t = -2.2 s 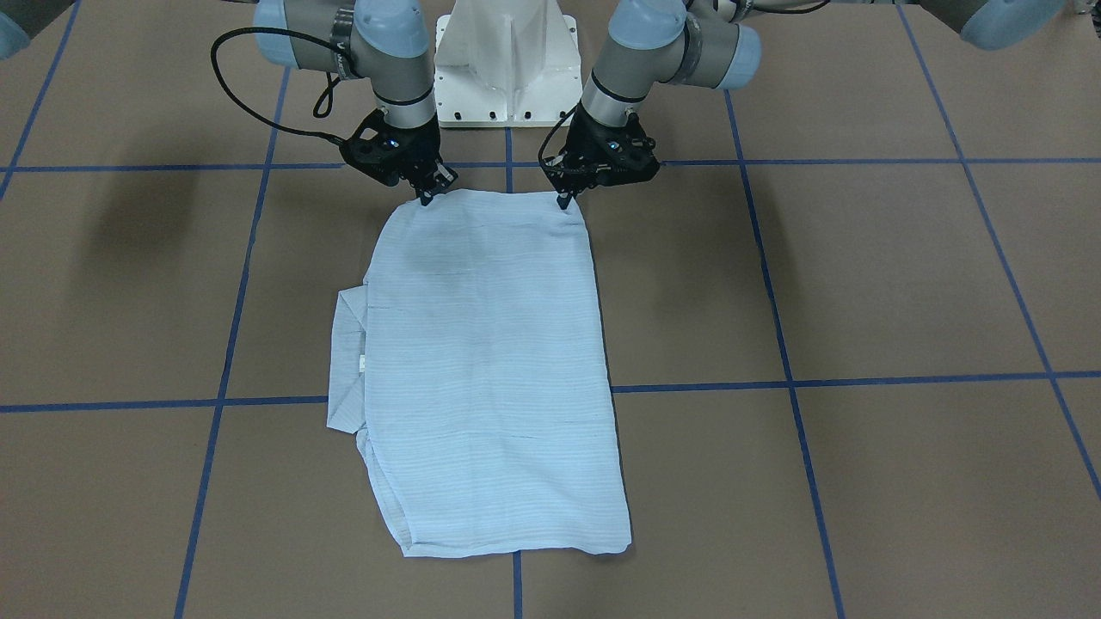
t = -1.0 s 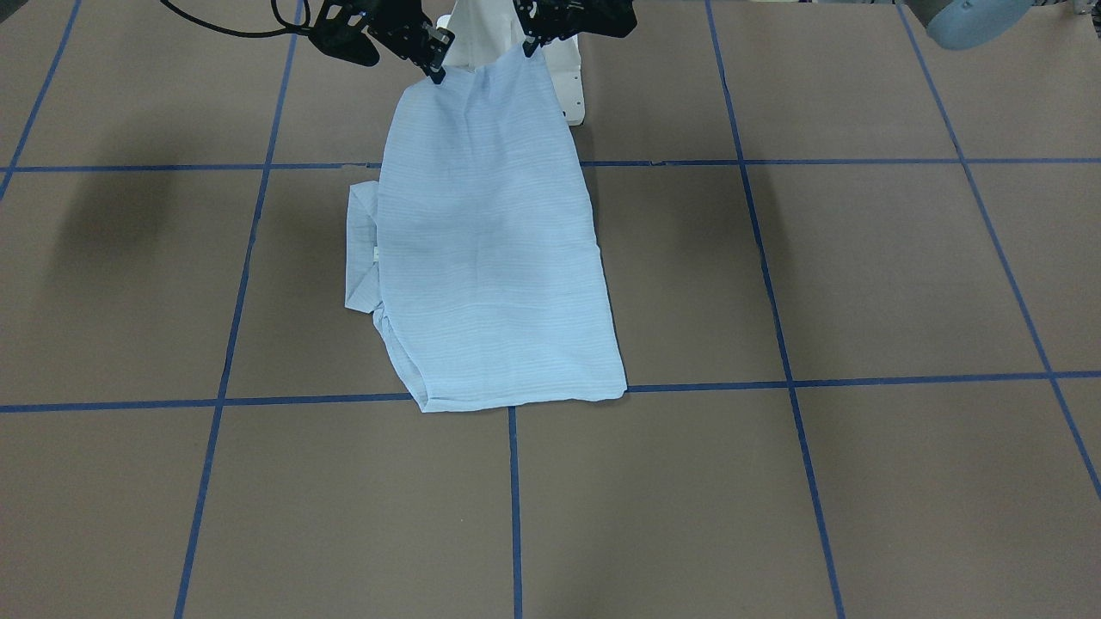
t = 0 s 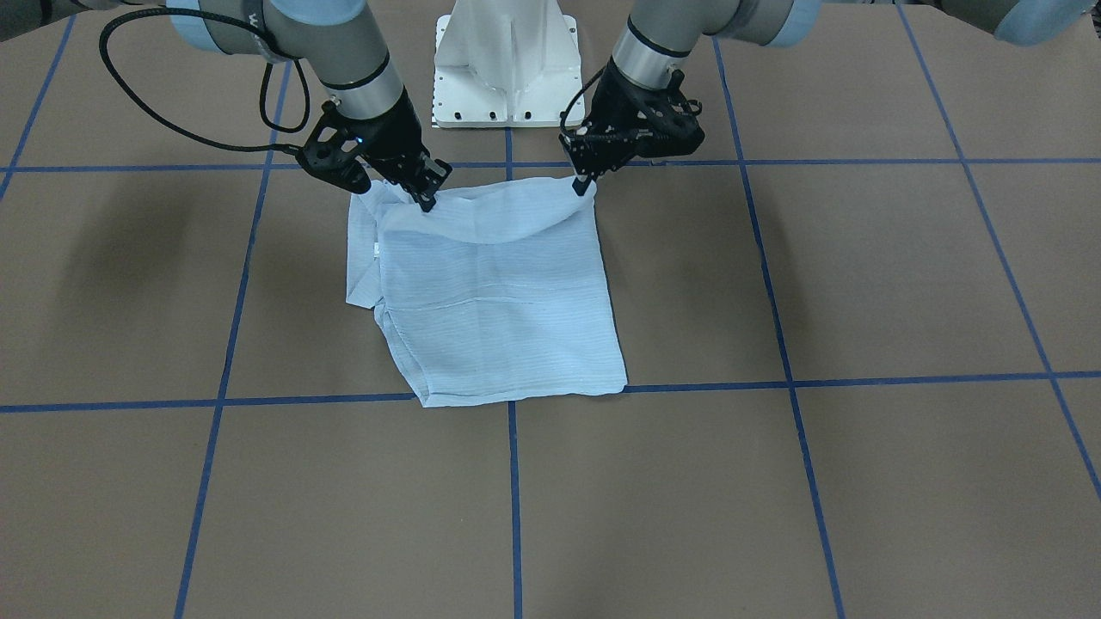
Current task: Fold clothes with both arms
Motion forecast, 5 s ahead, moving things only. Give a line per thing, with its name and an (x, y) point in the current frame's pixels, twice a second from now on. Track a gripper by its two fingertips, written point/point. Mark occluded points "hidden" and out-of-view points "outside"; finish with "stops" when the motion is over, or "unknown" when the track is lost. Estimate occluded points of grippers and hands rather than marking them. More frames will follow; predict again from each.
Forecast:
light blue shirt: (494, 292) (495, 299) (497, 306) stops
robot's left gripper: (579, 194)/(578, 194) (594, 274)/(593, 274) (595, 305)/(595, 306) (605, 335)/(604, 336) (608, 341)/(608, 341) (609, 344)/(607, 344) (646, 343)/(609, 355) (696, 321)/(648, 331) (753, 290)/(699, 295) (900, 292)/(834, 288) (1061, 289)/(985, 276)
robot's right gripper: (428, 209)/(427, 209) (439, 283)/(438, 282) (447, 324)/(446, 324) (451, 340)/(449, 340) (447, 355)/(446, 354) (463, 370)/(440, 358) (470, 383)/(416, 356) (454, 392)/(395, 369) (354, 415)/(286, 403) (121, 436)/(39, 438) outside

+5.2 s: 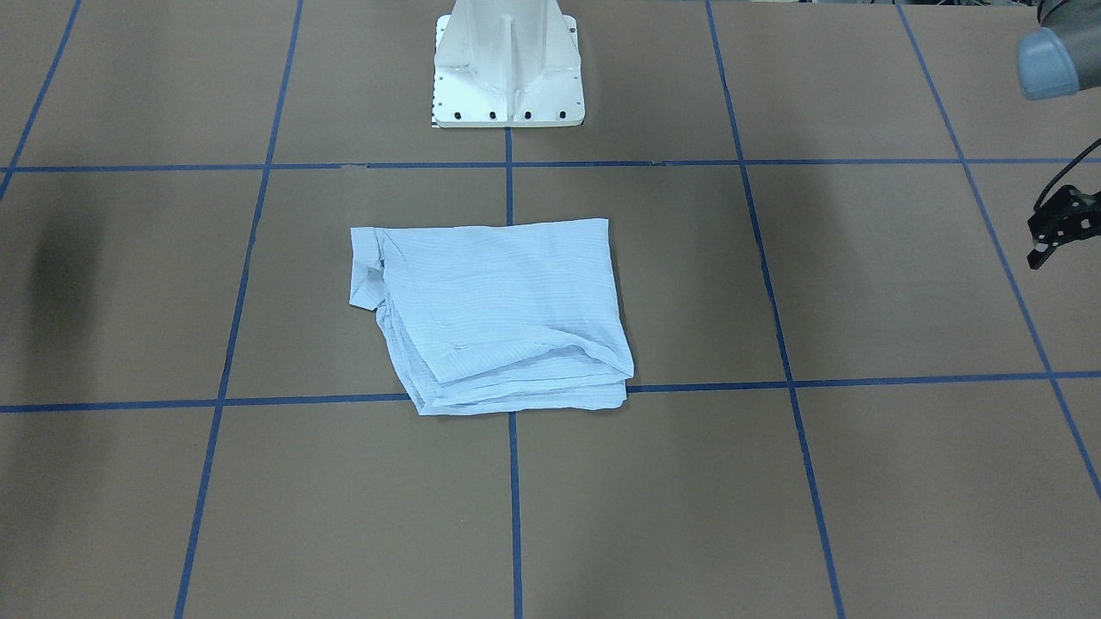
robot's left gripper: outside/(1027, 268) outside/(1065, 265) outside/(1084, 264) outside outside outside stops

